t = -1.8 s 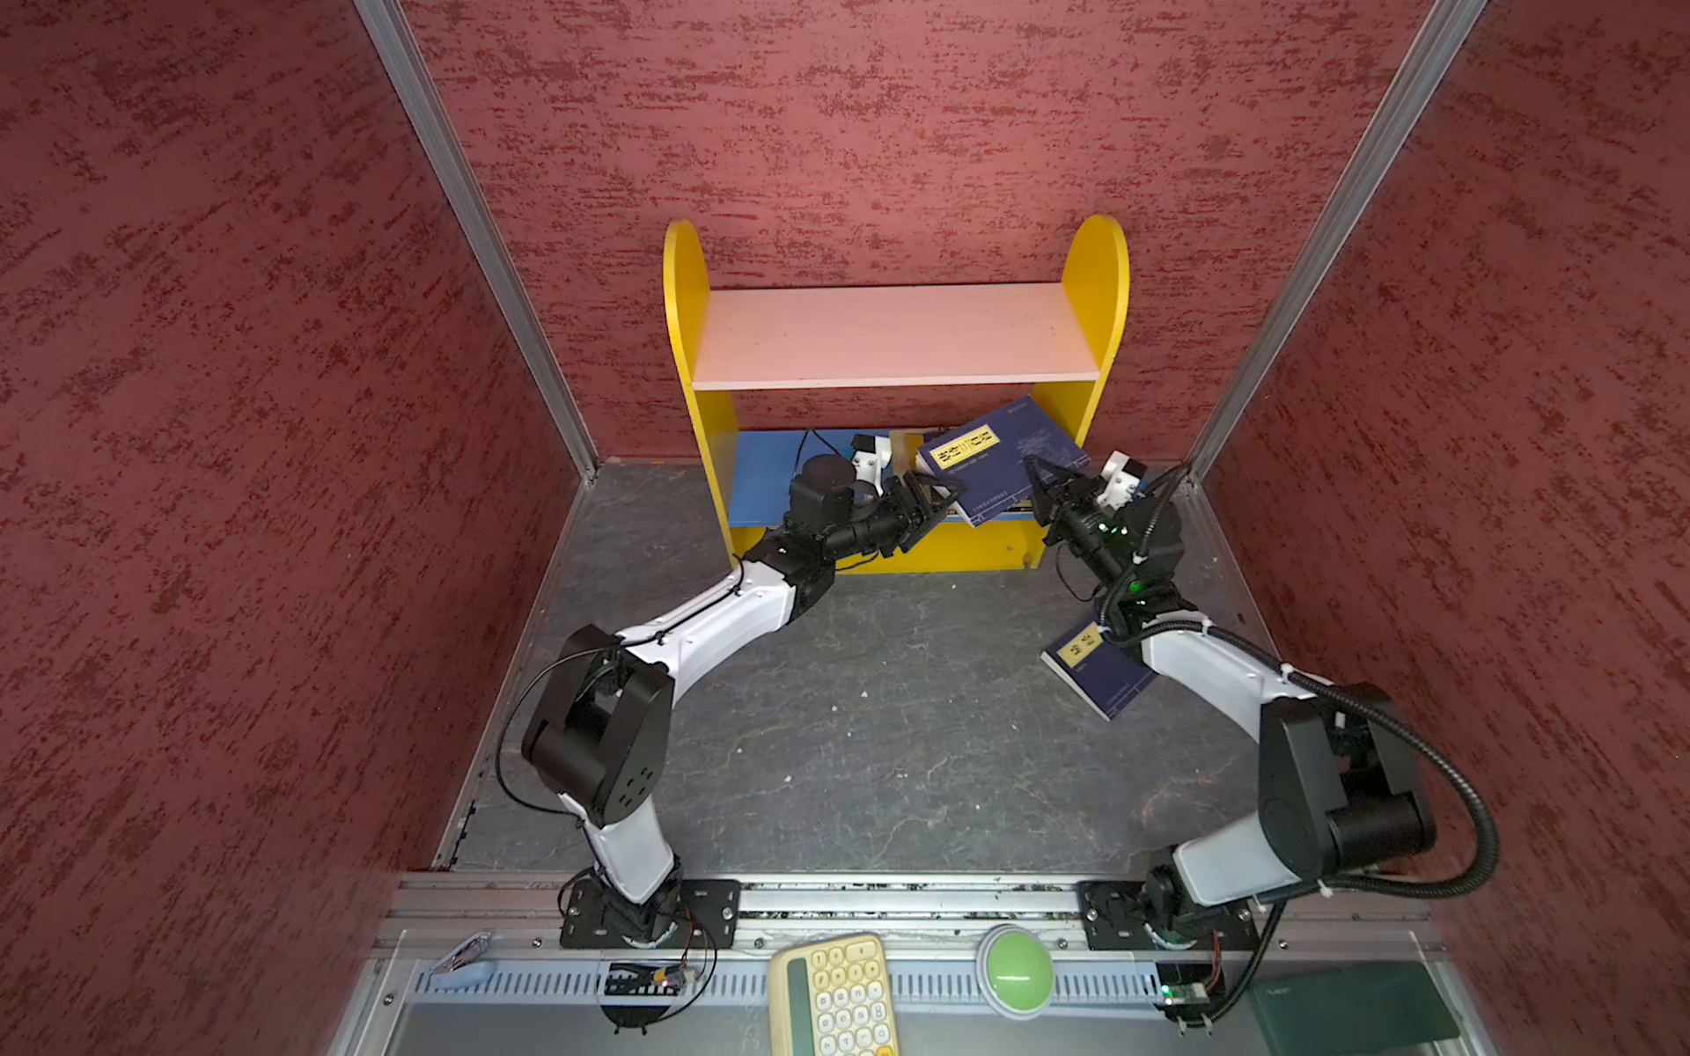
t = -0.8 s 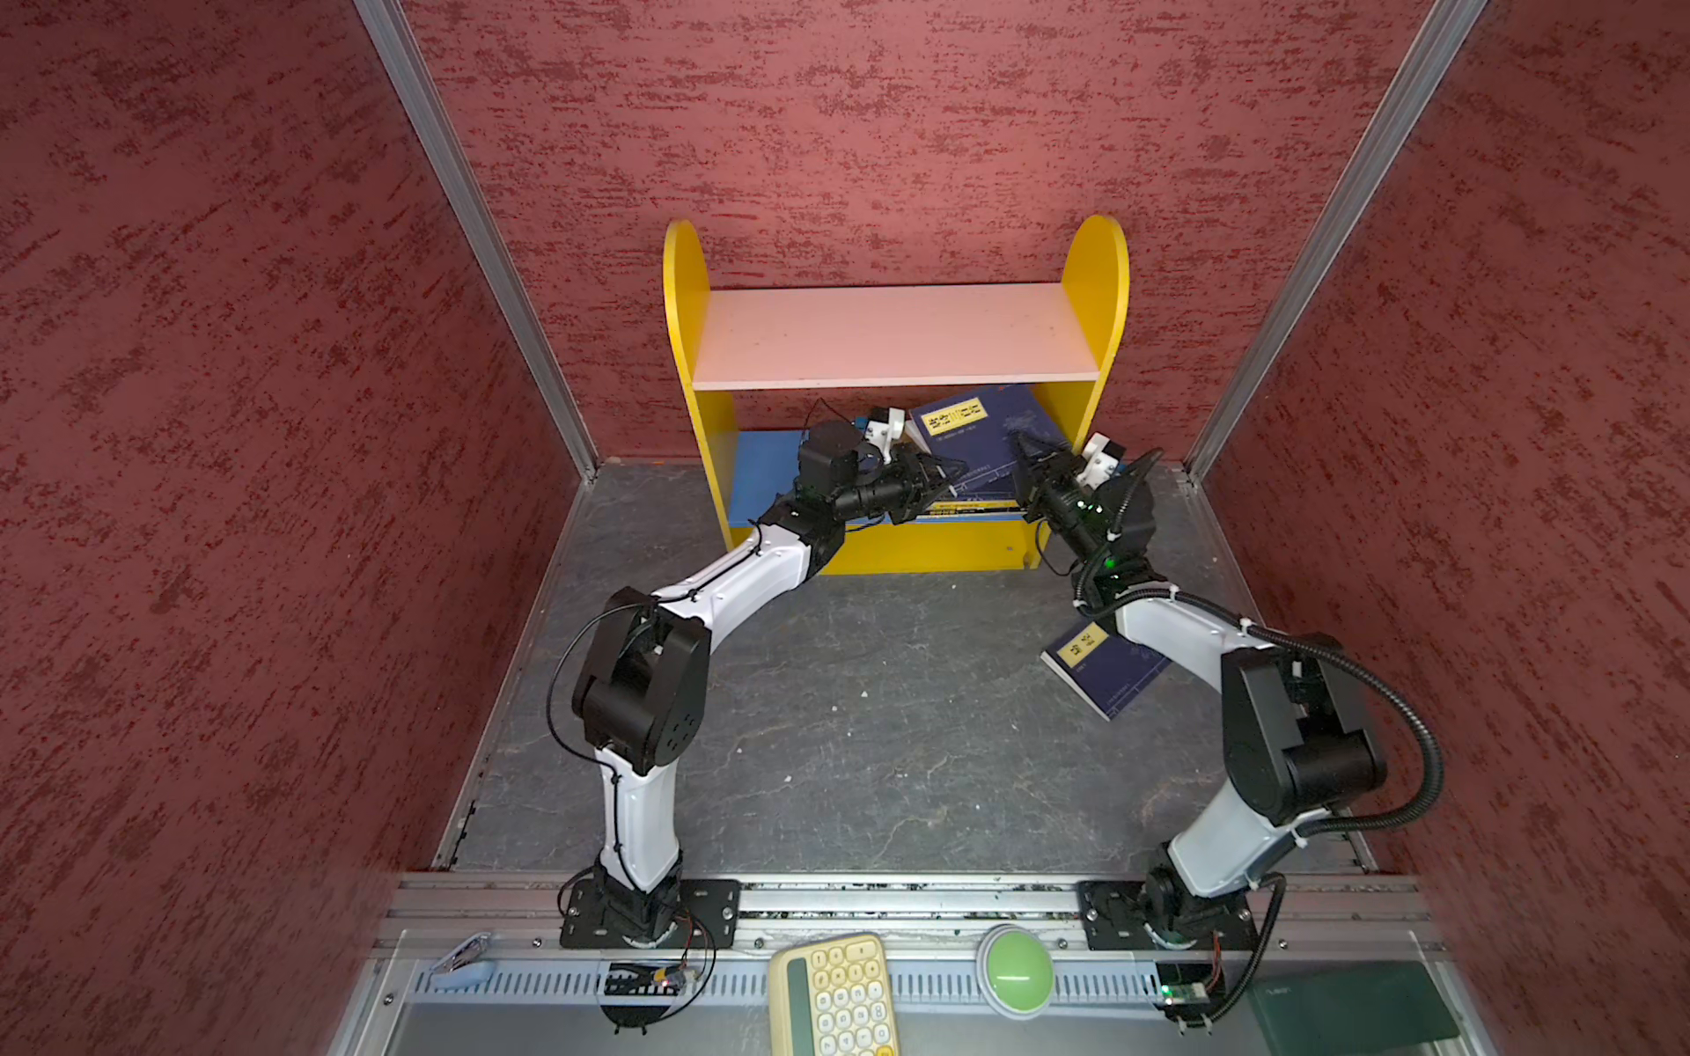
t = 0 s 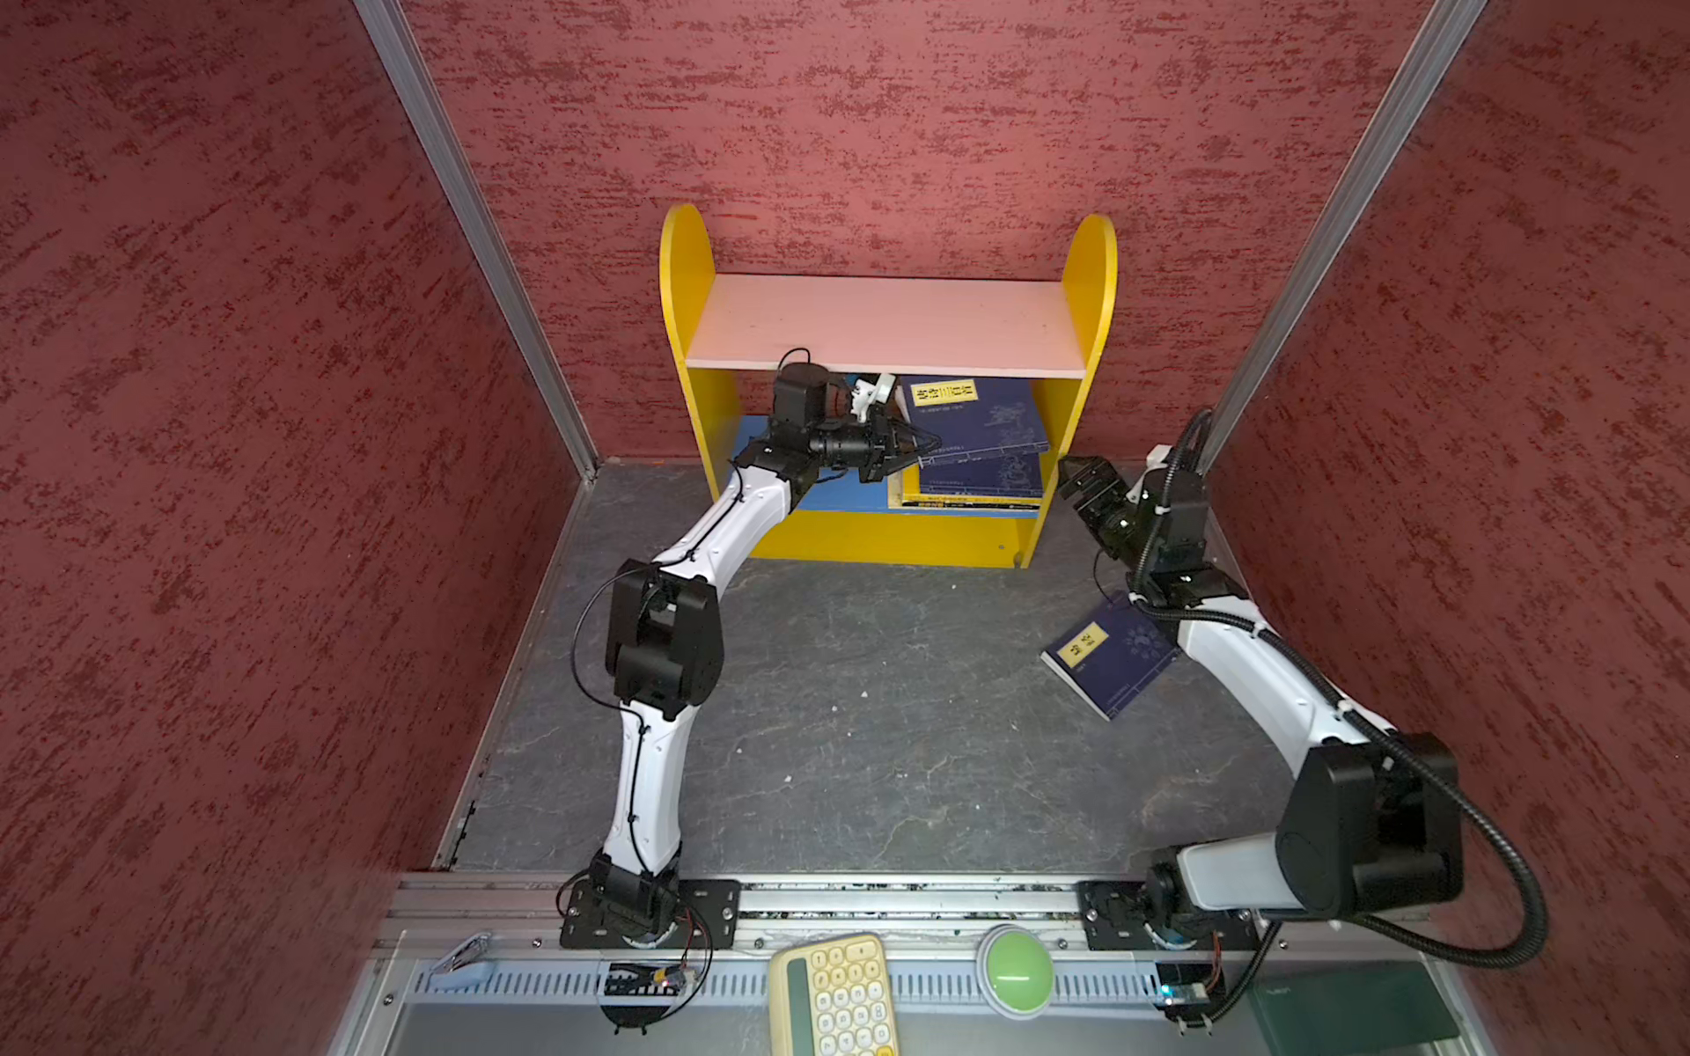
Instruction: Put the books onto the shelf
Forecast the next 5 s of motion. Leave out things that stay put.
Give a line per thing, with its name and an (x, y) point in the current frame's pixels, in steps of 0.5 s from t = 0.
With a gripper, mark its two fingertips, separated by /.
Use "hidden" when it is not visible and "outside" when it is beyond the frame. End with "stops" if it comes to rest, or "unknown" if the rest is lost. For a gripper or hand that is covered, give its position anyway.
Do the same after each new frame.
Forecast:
navy book with yellow label: (974, 417) (948, 433) (959, 457) stops
robot's left gripper: (936, 446)/(938, 444) (915, 452)/(916, 449) (917, 478)/(918, 475) (924, 469)/(925, 466) (925, 466)/(926, 463) (930, 472)/(931, 469) (924, 475)/(931, 465) (912, 476)/(921, 463) (914, 469)/(916, 465) (914, 458)/(916, 455) (912, 482)/(914, 479)
robot's right gripper: (1063, 460)/(1095, 500) (1056, 456)/(1091, 490) (1038, 469)/(1073, 500) (1023, 462)/(1062, 488) (1013, 466)/(1052, 493) (1009, 466)/(1046, 496) (1004, 475)/(1041, 505) (1004, 476)/(1039, 506) (1010, 468)/(1041, 503) (1012, 473)/(1029, 510) (1006, 465)/(1011, 492)

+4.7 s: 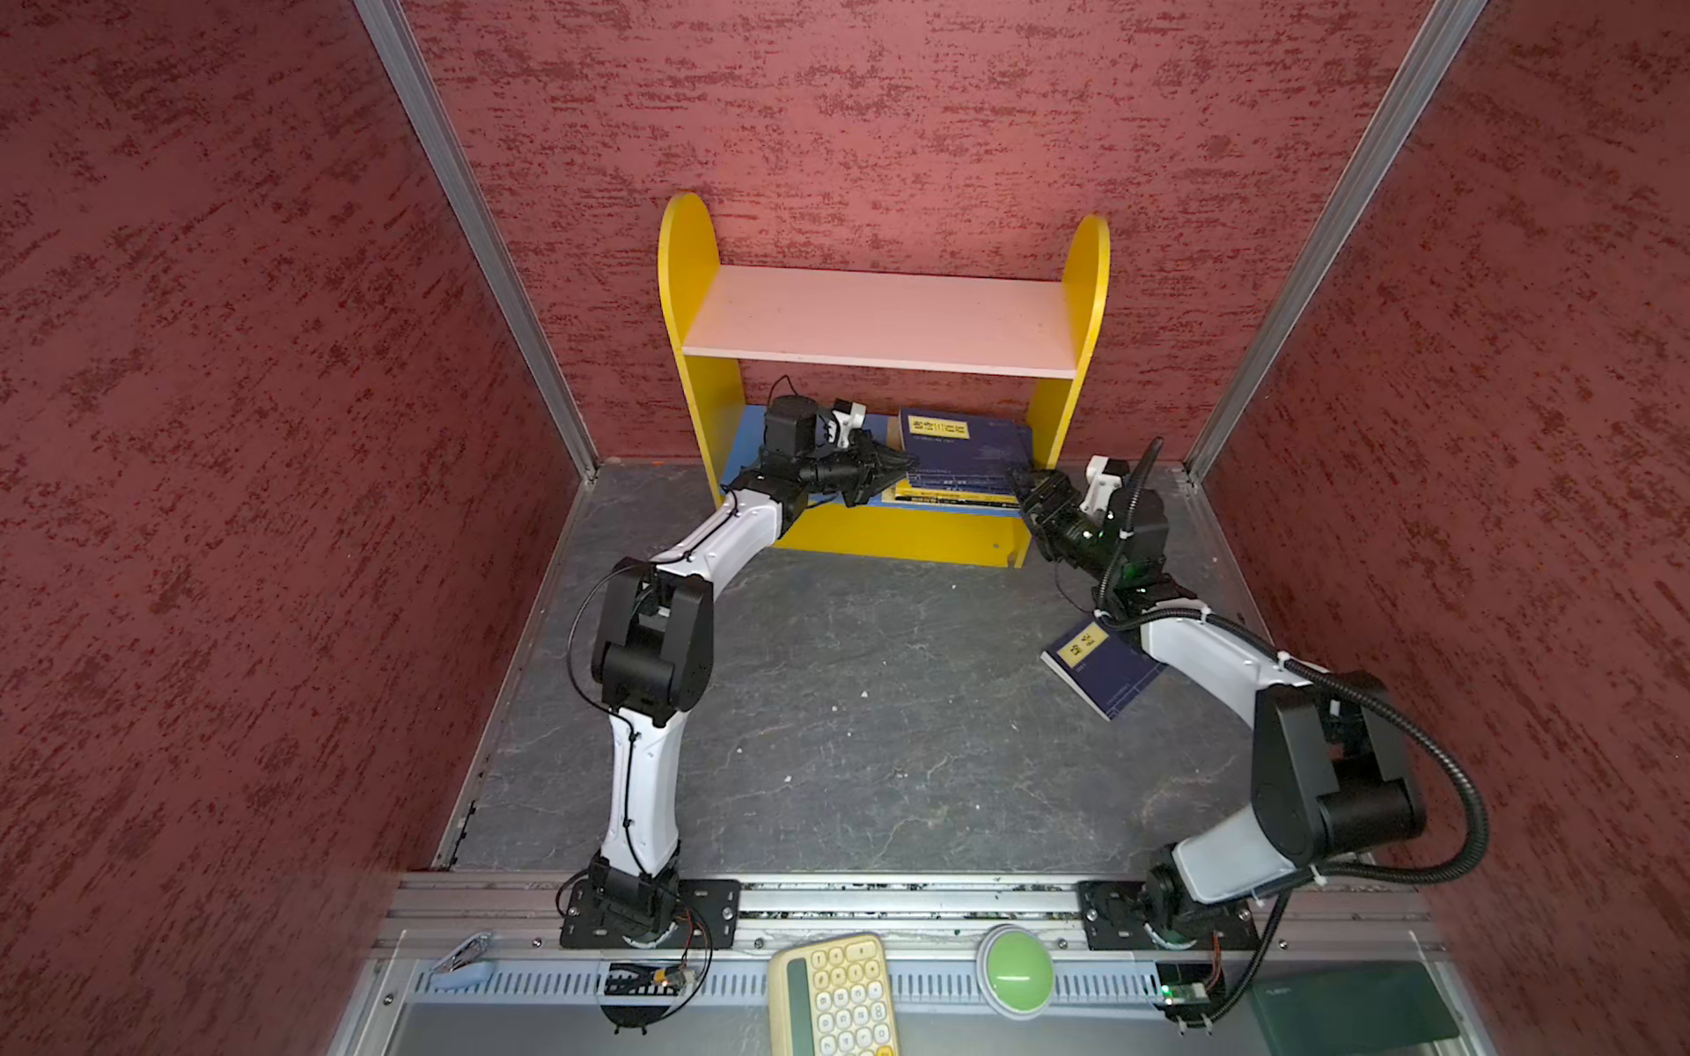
robot's right gripper: (1009, 471)/(1023, 505) (1003, 468)/(1006, 491) (1006, 471)/(1006, 474) (1003, 474)/(1002, 477) (1001, 461)/(1001, 464) (1004, 449)/(1002, 461) (1031, 440)/(1037, 475) (1034, 444)/(1065, 477) (1017, 446)/(1056, 474) (1009, 456)/(1049, 483) (1007, 459)/(1048, 486)

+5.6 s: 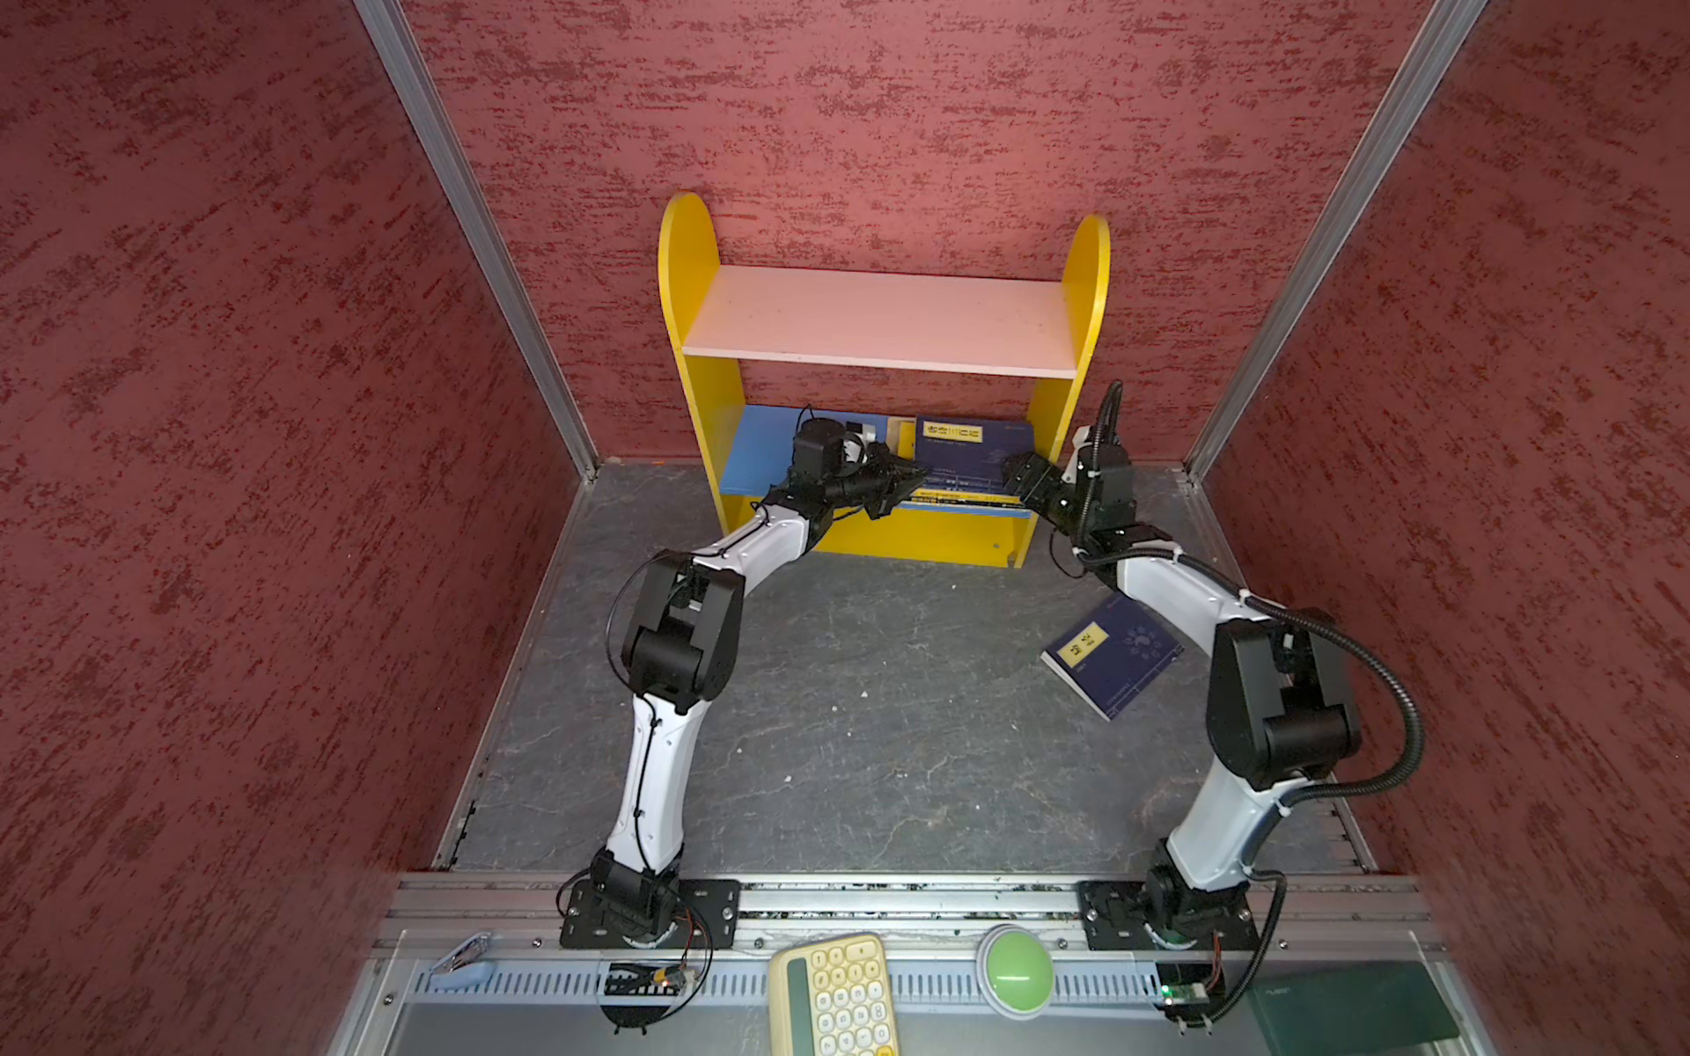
robot's right gripper: (1005, 462)/(1046, 488) (1003, 465)/(1044, 492) (1001, 468)/(1041, 495) (1003, 470)/(1041, 495) (1003, 468)/(1042, 494) (999, 457)/(1041, 481) (999, 461)/(1044, 480) (998, 491)/(1046, 502) stops

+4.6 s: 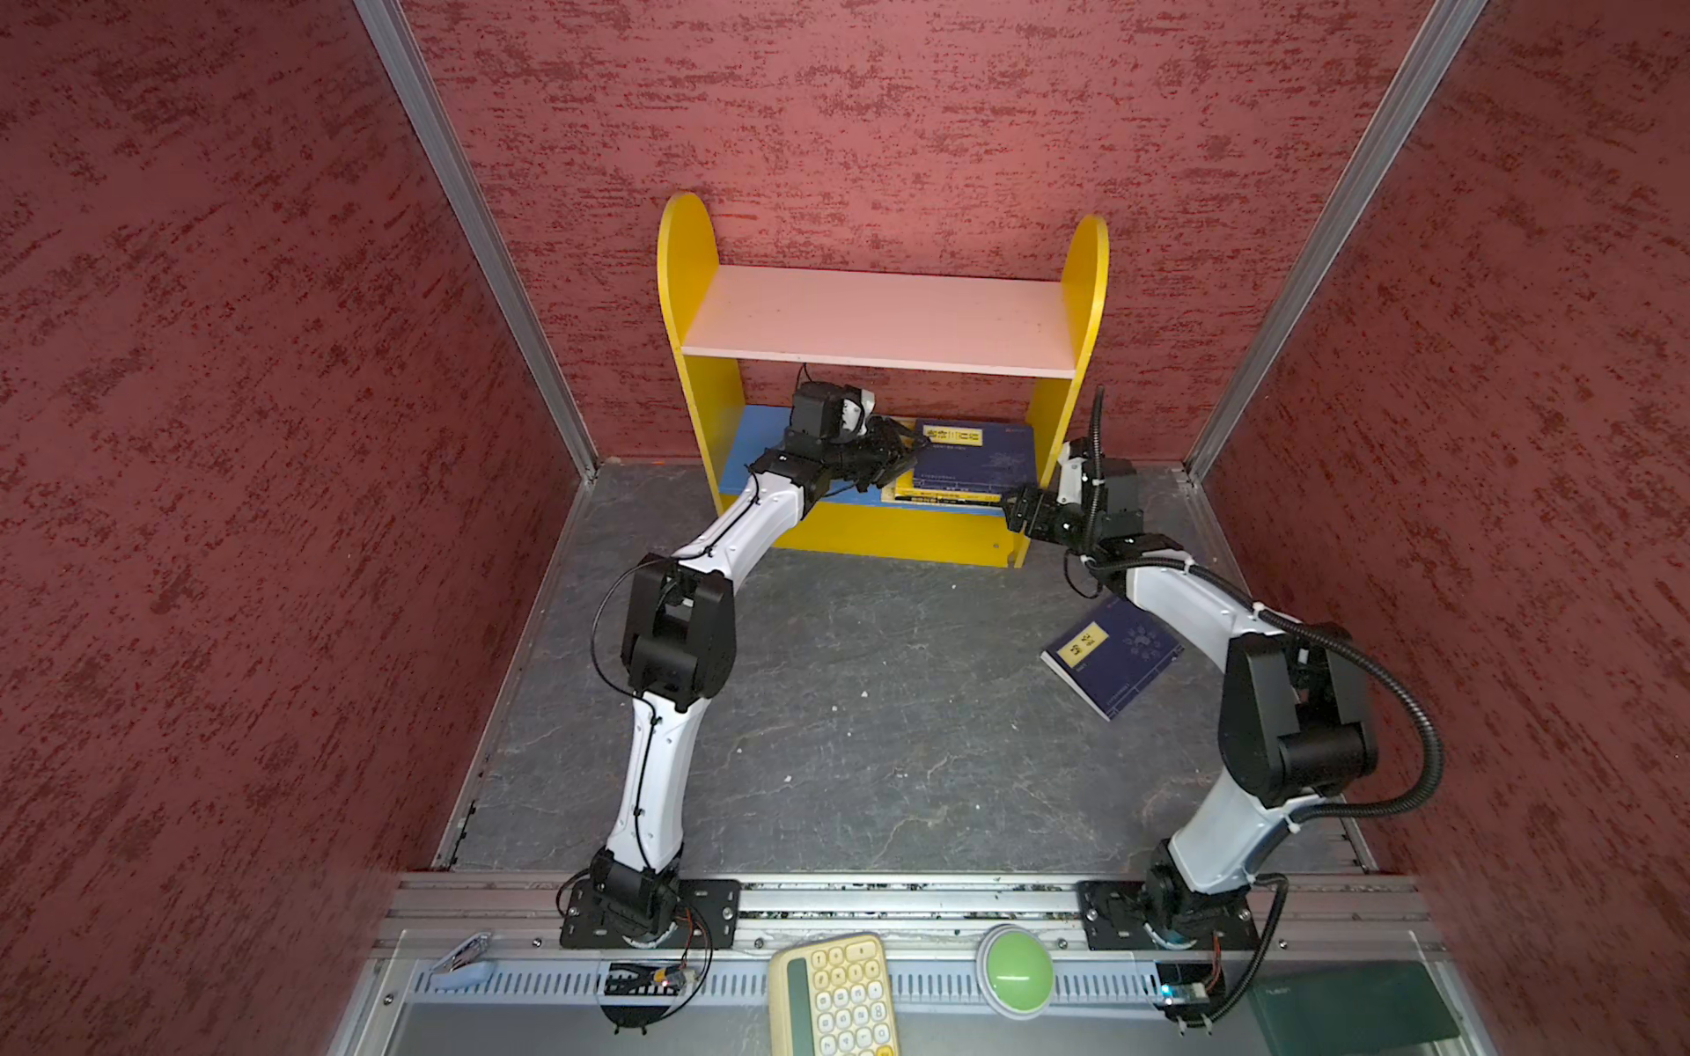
navy book with yellow label: (1109, 655) (1109, 655) (1109, 655) (1109, 655) (1109, 655) (1111, 653) (1088, 664) (1045, 671) (1009, 666) (1016, 652) (1028, 632)
robot's left gripper: (916, 458)/(929, 442) (916, 456)/(928, 441) (915, 452)/(929, 436) (901, 477)/(921, 460) (967, 596)/(1001, 590) (990, 647)/(1028, 649) (1024, 696)/(1060, 700) (974, 679)/(1004, 671) (951, 659)/(973, 647) (961, 648)/(962, 647) (971, 626)/(972, 625)
robot's right gripper: (1001, 499)/(1045, 507) (1000, 497)/(1041, 507) (1001, 502)/(1050, 516) (1055, 537)/(1107, 565) (1088, 594)/(1139, 629) (1127, 576)/(1173, 612) (1118, 604)/(1158, 641) (1054, 638)/(1091, 675) (1033, 652)/(1069, 683) (1032, 642)/(1064, 668) (1058, 620)/(1098, 661)

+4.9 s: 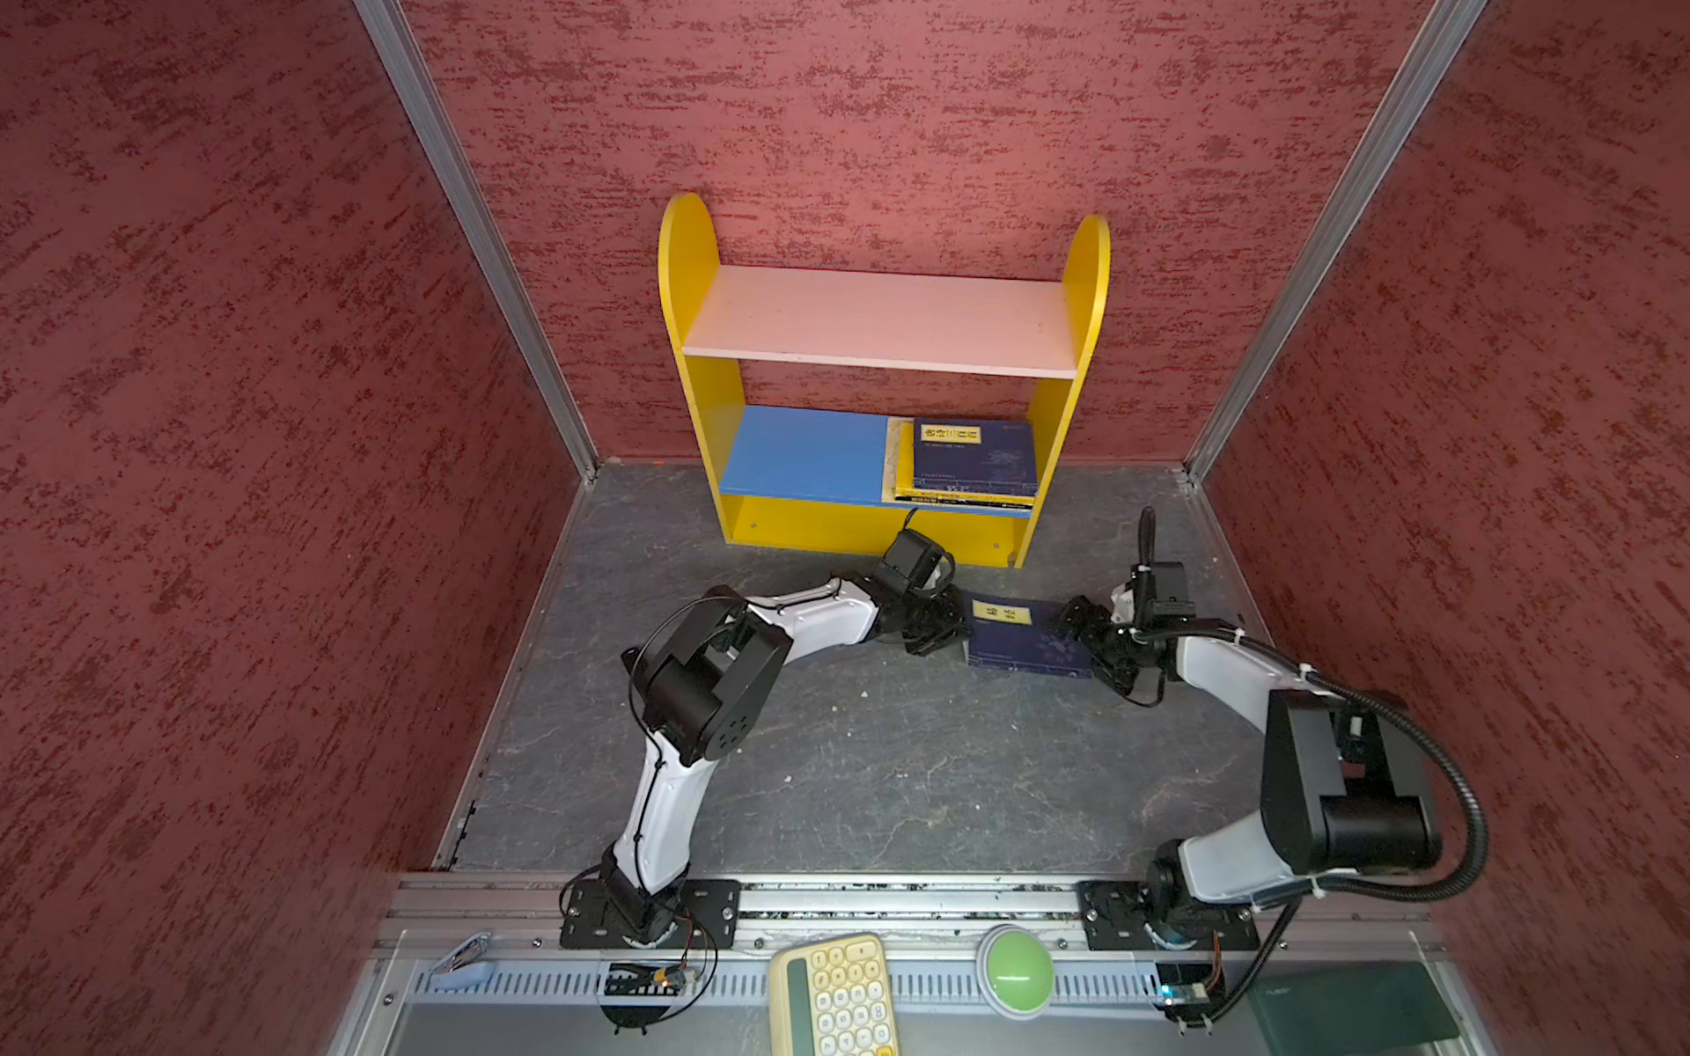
navy book with yellow label: (1027, 636) (1030, 616) (1032, 602) (1039, 585) (1050, 555) (1030, 523) (1020, 505) (984, 473) (935, 433) (938, 431) (963, 441)
robot's left gripper: (971, 634)/(972, 633) (981, 610)/(983, 609) (990, 603)/(992, 602) (969, 626)/(978, 615) (941, 612)/(962, 584) (962, 580)/(983, 550) (978, 555)/(988, 537) (944, 518)/(946, 515) (897, 462)/(898, 459) (899, 447)/(900, 444) (924, 453)/(925, 451)
robot's right gripper: (1044, 627)/(1085, 665) (1056, 630)/(1079, 679) (1055, 608)/(1060, 633) (1055, 612)/(1055, 616) (1076, 555)/(1077, 559) (1056, 530)/(1056, 533) (1047, 507)/(1046, 511) (1038, 482)/(1036, 506) (1037, 471)/(1064, 504) (1023, 461)/(1059, 489) (1019, 449)/(1056, 477)

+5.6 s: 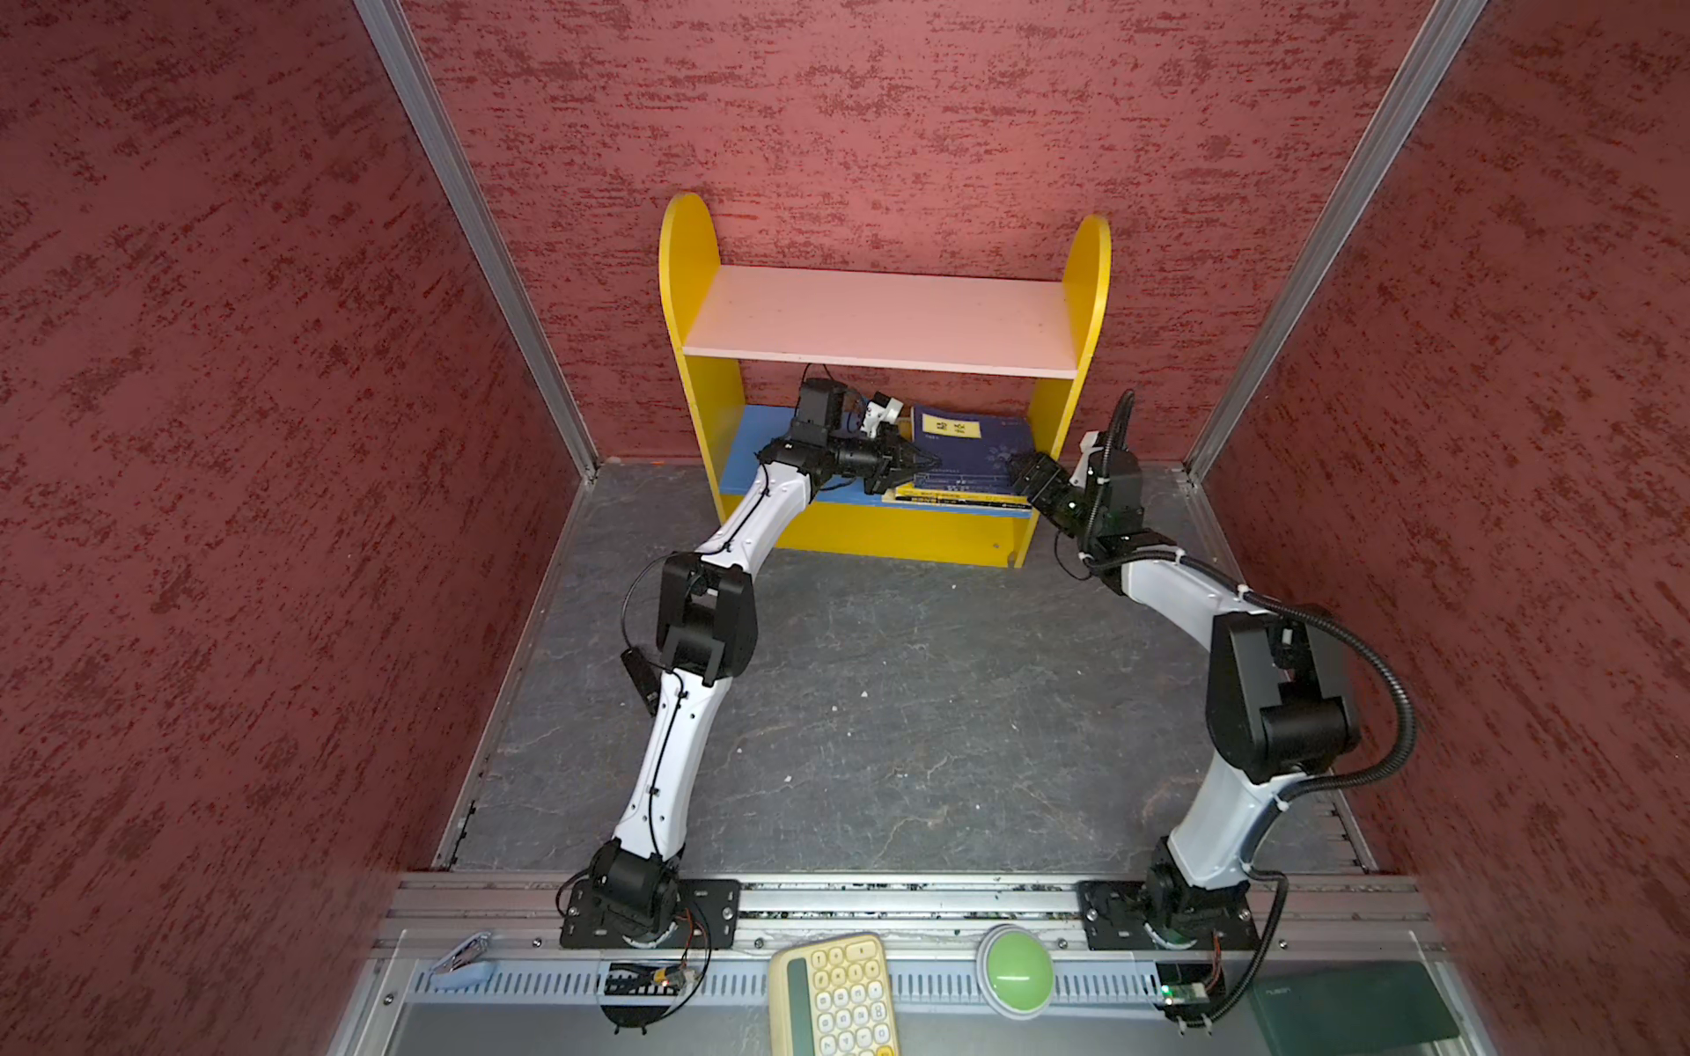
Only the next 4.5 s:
robot's left gripper: (939, 467)/(940, 464) (931, 468)/(935, 462) (927, 452)/(931, 445) (928, 456)/(937, 444) (908, 452)/(928, 429) (859, 489)/(888, 462) (787, 569)/(840, 545) (608, 660)/(676, 630) (606, 637)/(670, 609) (629, 582)/(691, 565)
robot's right gripper: (1014, 460)/(1050, 490) (1012, 462)/(1047, 492) (1013, 462)/(1047, 493) (1015, 461)/(1049, 493) (1017, 458)/(1052, 490) (1043, 433)/(1082, 461) (1075, 501)/(1131, 525) (1145, 580)/(1206, 609) (1134, 582)/(1194, 604) (1128, 580)/(1188, 598)

